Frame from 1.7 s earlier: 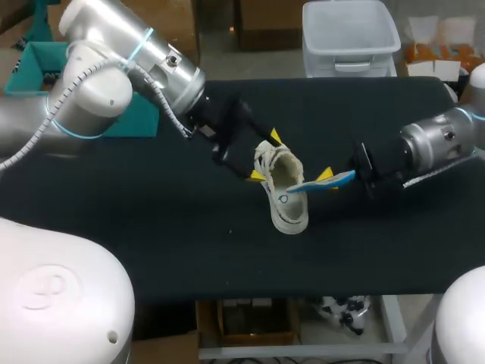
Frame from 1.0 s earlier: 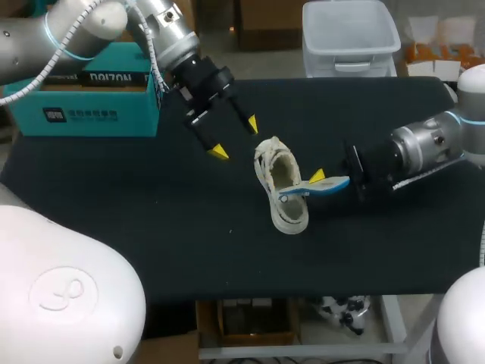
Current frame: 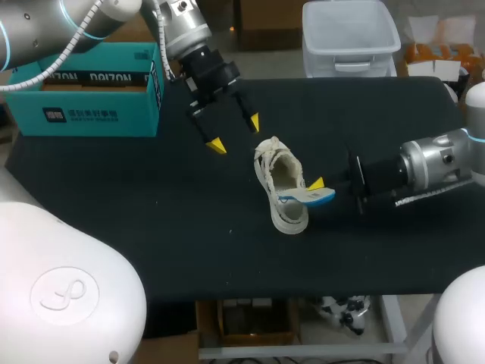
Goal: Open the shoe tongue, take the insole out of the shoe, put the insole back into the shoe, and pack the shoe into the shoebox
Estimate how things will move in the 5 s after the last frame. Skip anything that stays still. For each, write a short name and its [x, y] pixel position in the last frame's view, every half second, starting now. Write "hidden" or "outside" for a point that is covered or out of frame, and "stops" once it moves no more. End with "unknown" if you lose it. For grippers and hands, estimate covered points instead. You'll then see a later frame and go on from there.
white and blue insole: [307, 196] [306, 197] [306, 197] [305, 196] [305, 195] [301, 197] [299, 198] [298, 197] [296, 195] stops
robot's left gripper: [239, 136] [237, 129] [238, 127] [234, 145] [220, 157] [223, 159] [228, 161] [230, 173] [247, 181] [264, 181] [277, 183]
robot's right gripper: [314, 193] [313, 194] [313, 193] [314, 192] [311, 193] [310, 193] [311, 195] [310, 194] [306, 195] [304, 193] [301, 194]

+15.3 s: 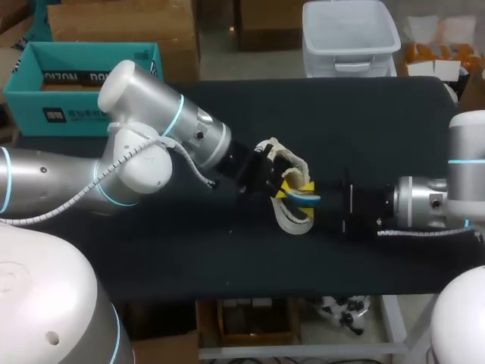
robot's left gripper: [285, 190] [286, 192] [287, 195] [287, 190] [289, 192] [290, 192] [290, 192] [276, 183] [265, 168] [254, 165] [237, 159]
robot's right gripper: [304, 201] [311, 206] [309, 204] [306, 198] [306, 201] [310, 204] [311, 204] [311, 206] [310, 211] [315, 205] [312, 203]

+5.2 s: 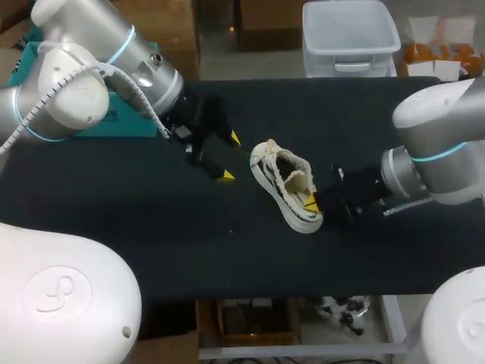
robot's left gripper: [231, 157] [226, 156] [226, 159] [230, 172] [233, 175] [245, 179] [254, 185] [273, 186] [277, 185] [279, 184] [284, 180]
robot's right gripper: [310, 207] [306, 207] [324, 195] [364, 188] [375, 184] [361, 184] [377, 179] [384, 176] [404, 180] [414, 176] [426, 176]

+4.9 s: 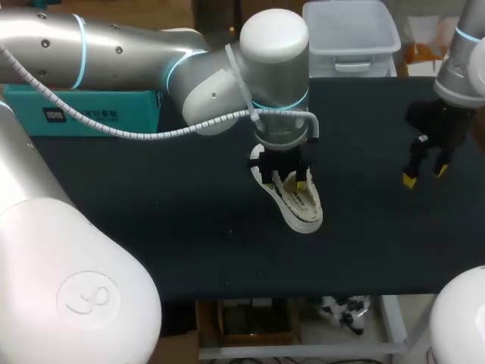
white and black canvas sneaker: [286, 186] [286, 186] [284, 184] [270, 176] [253, 161] [220, 132] [181, 93] [148, 66] [116, 44] [87, 47] [92, 70]
white and blue insole: [289, 190] [289, 190] [287, 190] [271, 183] [251, 168] [214, 138] [175, 99] [142, 72] [111, 49] [83, 52] [88, 74]
robot's left gripper: [283, 181] [280, 182] [275, 177] [269, 163] [247, 144] [209, 111] [170, 69] [123, 34] [105, 20] [78, 24] [84, 48]
robot's right gripper: [424, 175] [430, 177] [429, 177] [423, 179] [412, 168] [400, 166] [400, 167] [392, 157] [387, 146] stops

